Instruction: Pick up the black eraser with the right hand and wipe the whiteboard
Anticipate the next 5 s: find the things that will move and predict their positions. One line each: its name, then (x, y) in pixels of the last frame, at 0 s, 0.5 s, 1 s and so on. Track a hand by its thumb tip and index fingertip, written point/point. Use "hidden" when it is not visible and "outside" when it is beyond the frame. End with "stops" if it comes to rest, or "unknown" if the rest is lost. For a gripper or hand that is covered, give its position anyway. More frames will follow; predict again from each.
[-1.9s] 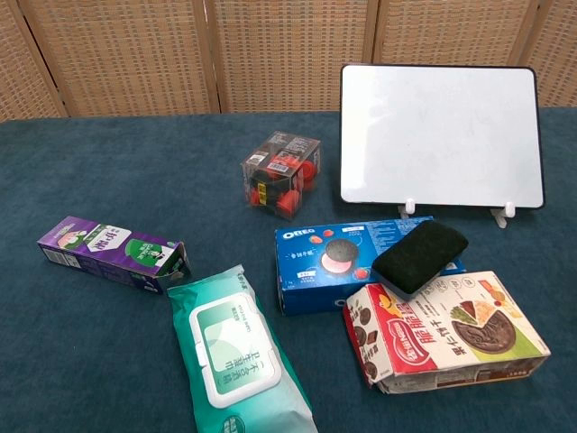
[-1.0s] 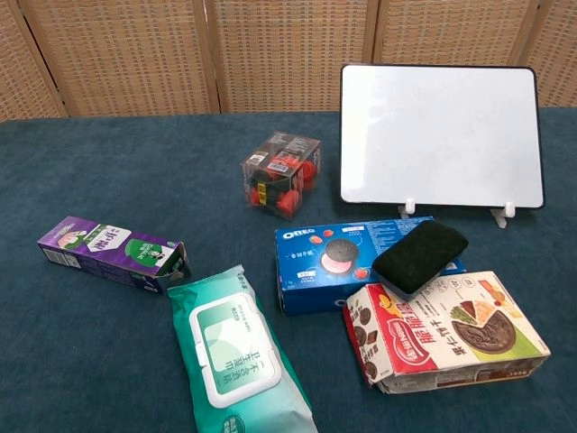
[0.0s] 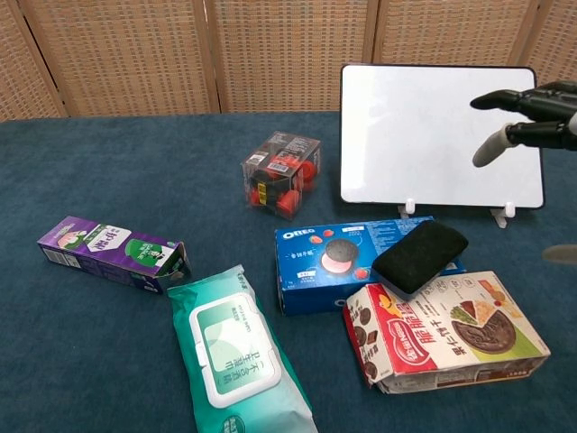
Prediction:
five-fingered robot hand: (545, 254)/(476, 163) (494, 275)/(430, 198) (479, 273)/(415, 207) (480, 273)/(415, 215) (474, 271)/(408, 218) (457, 269)/(393, 216) (447, 273)/(388, 223) (444, 278)/(388, 231) (440, 281)/(396, 240) (437, 286)/(397, 248) (441, 289)/(405, 252)

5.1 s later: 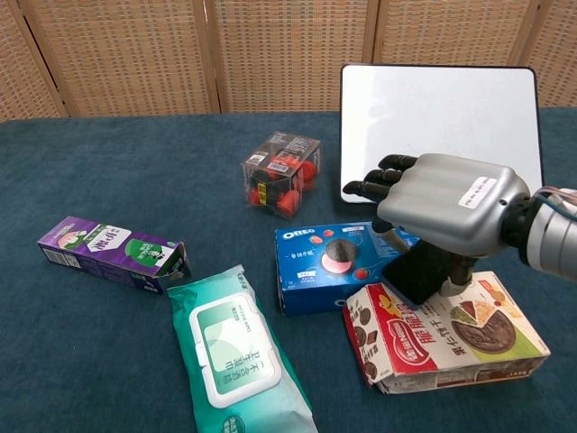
black eraser: (429, 266) (430, 254) (442, 215) (464, 152) (470, 121) (479, 111) (482, 106) (472, 117) (471, 119) (471, 124) (473, 127)
five-fingered robot hand: (442, 290)/(407, 253) (442, 277)/(409, 240) (453, 240)/(423, 201) (471, 178)/(452, 133) (463, 145)/(462, 97) (467, 134)/(472, 89) (470, 128)/(473, 86) (463, 137)/(465, 97) (463, 139)/(464, 101) (463, 143)/(465, 106) (465, 145)/(467, 109)

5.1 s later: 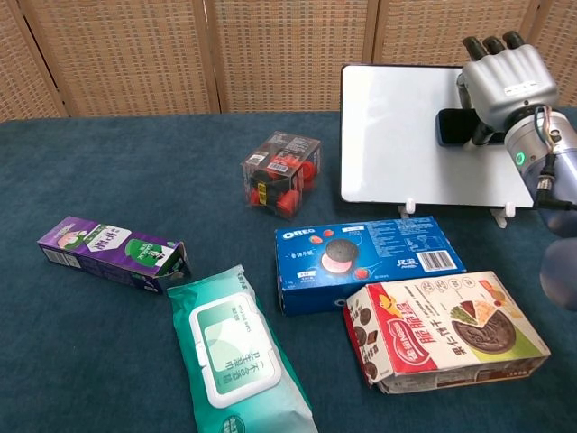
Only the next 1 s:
five-fingered robot hand: (465, 145)/(468, 109) (468, 146)/(468, 109) (465, 143)/(452, 62)

